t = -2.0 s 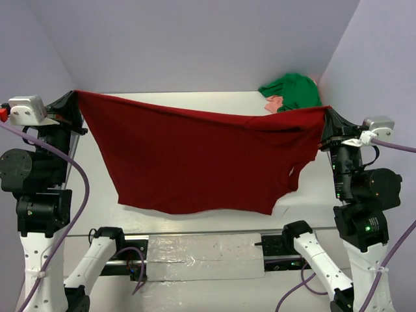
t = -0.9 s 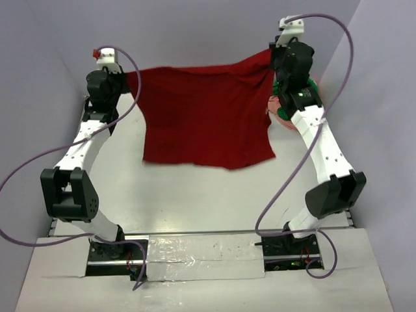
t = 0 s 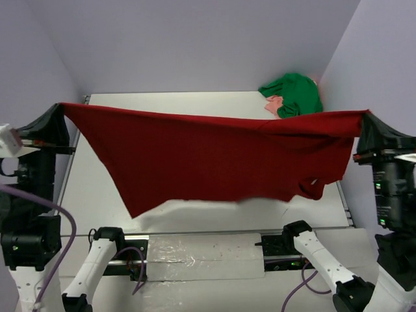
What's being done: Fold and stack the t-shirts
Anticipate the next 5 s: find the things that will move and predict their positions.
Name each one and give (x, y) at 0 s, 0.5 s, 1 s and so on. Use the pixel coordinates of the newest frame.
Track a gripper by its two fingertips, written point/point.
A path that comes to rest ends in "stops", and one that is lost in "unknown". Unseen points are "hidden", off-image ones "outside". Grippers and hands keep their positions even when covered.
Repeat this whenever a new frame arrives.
red t-shirt: (210, 156) (208, 142) (210, 140) (212, 142) (212, 141) (211, 136) (210, 134) (211, 135) (212, 138) (213, 141) (214, 143)
robot's left gripper: (60, 100)/(60, 100) (64, 47)/(64, 47) (115, 90)/(115, 90) (129, 104)/(129, 104) (128, 91)/(128, 91) (132, 79)/(132, 79) (137, 82)/(137, 82) (133, 93)/(133, 93) (132, 99)/(132, 99) (133, 105)/(133, 105) (136, 112)/(136, 112)
robot's right gripper: (366, 107)/(366, 107) (345, 24)/(345, 24) (278, 72)/(278, 72) (258, 90)/(258, 90) (253, 72)/(253, 72) (246, 67)/(246, 67) (253, 67)/(253, 67) (263, 78)/(263, 78) (264, 79)/(264, 79) (265, 85)/(265, 85) (265, 91)/(265, 91)

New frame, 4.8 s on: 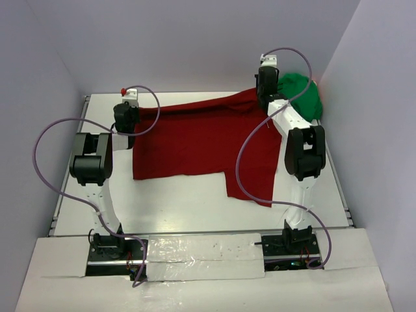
robot's left gripper: (134, 109)/(134, 109) (139, 115)/(139, 115) (139, 122)/(139, 122) (130, 123)/(140, 123) (127, 120)/(142, 120) (135, 120)/(149, 121) (135, 123)/(148, 124) stops
robot's right gripper: (266, 87)/(266, 87) (266, 95)/(266, 95) (266, 97)/(266, 97) (265, 101)/(265, 101) (261, 102)/(265, 101) (254, 118)/(256, 117) (246, 135)/(247, 135) (242, 135)/(245, 135) (242, 124)/(245, 123) (241, 126)/(243, 125) (241, 128)/(246, 125)

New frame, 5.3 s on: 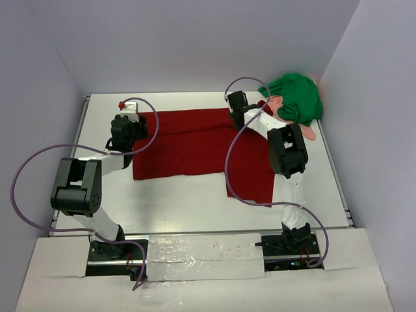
robot's right gripper: (243, 128)/(243, 128) (244, 122)/(244, 122) (242, 108)/(242, 108) (238, 114)/(246, 108) (239, 116)/(247, 111) (240, 126)/(246, 123) (239, 128)/(243, 126) stops

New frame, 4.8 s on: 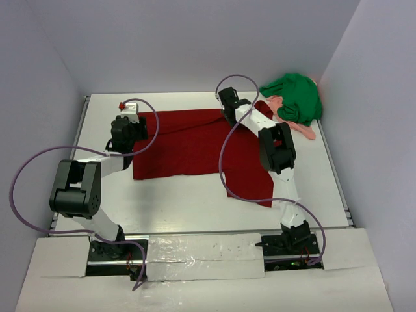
robot's right gripper: (238, 126)/(241, 123) (240, 125)/(240, 125) (241, 127)/(241, 127) (237, 127)/(237, 127) (230, 134)/(230, 134) (227, 135)/(227, 135) (228, 150)/(233, 145) (250, 121)/(257, 118) (248, 133)/(254, 131) (259, 130)/(265, 128) (257, 120)/(263, 119)

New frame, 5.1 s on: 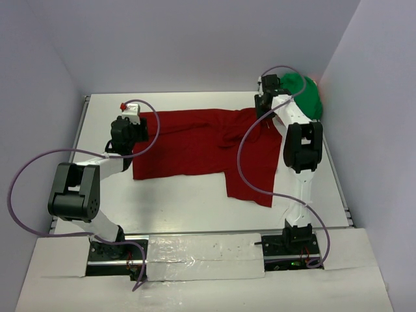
robot's right gripper: (259, 119)/(264, 119) (259, 124)/(264, 124) (258, 124)/(262, 125) (258, 125)/(258, 125) (261, 123)/(261, 123) (267, 110)/(267, 110) (263, 105)/(263, 105) (247, 121)/(255, 121) (242, 129)/(250, 128) (241, 136)/(248, 135) (239, 139)/(243, 139)

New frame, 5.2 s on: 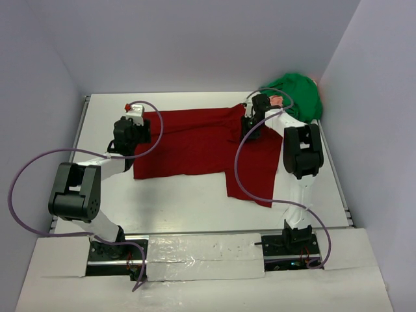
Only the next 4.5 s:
robot's right gripper: (240, 142)/(241, 142) (243, 128)/(243, 128) (236, 105)/(236, 105) (235, 117)/(235, 117) (233, 111)/(242, 109) (239, 123)/(248, 120) (239, 116)/(248, 113) (238, 114)/(246, 111) (239, 119)/(239, 119) (246, 118)/(246, 118)

